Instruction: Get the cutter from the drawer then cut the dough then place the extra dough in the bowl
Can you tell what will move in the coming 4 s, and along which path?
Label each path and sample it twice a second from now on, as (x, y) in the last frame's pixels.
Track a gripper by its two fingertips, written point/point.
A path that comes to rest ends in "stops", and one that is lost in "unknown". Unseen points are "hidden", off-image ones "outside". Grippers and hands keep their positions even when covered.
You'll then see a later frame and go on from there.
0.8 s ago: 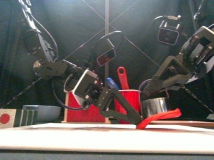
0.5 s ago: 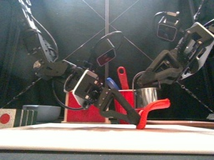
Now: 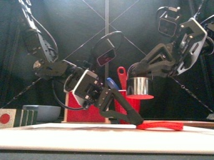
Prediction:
metal round cutter with handle: (139, 82) (154, 93) (162, 109) (159, 111) (156, 111) (153, 112) stops
red dough ring: (160, 126) (160, 126) (159, 126) (159, 126) (159, 126) (159, 126) (140, 117) (108, 102) (75, 86)
red dough disc: (140, 97) (156, 106) hidden hidden hidden hidden hidden hidden hidden
robot's left gripper: (131, 113)/(132, 112) (131, 113)/(132, 112) (131, 104)/(131, 103) (136, 99)/(138, 97) (140, 112)/(144, 113) (139, 116)/(143, 117) (139, 116)/(142, 117) (121, 86)/(121, 83) (79, 69)/(75, 65)
robot's right gripper: (138, 67)/(137, 71) (150, 76)/(149, 80) (154, 97)/(154, 101) (157, 92)/(155, 98) (159, 84)/(155, 91) (160, 85)/(156, 92) (161, 86)/(157, 93) (162, 88)/(158, 95) (162, 88)/(158, 95)

